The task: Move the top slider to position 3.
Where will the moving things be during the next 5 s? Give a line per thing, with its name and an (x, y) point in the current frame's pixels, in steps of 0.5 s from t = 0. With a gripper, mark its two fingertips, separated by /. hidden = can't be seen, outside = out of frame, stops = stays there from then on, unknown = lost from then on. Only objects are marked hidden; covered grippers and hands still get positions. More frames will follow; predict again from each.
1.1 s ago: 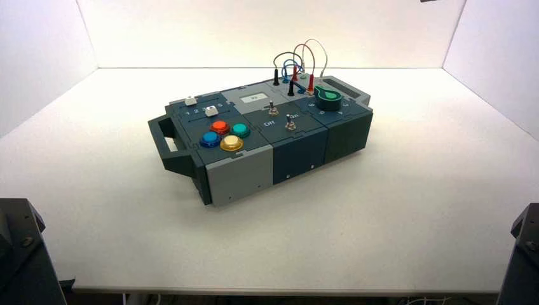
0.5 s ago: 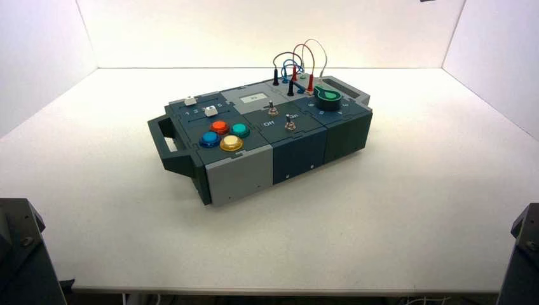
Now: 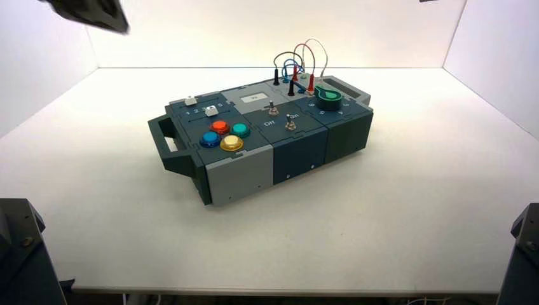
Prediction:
robot's left gripper: (109, 20)/(109, 20) (171, 62)/(171, 62) (191, 93)/(191, 93) (186, 91)/(186, 91) (184, 89)/(184, 89) (184, 99)/(184, 99) (185, 99)/(185, 99) (188, 100)/(188, 100) stops

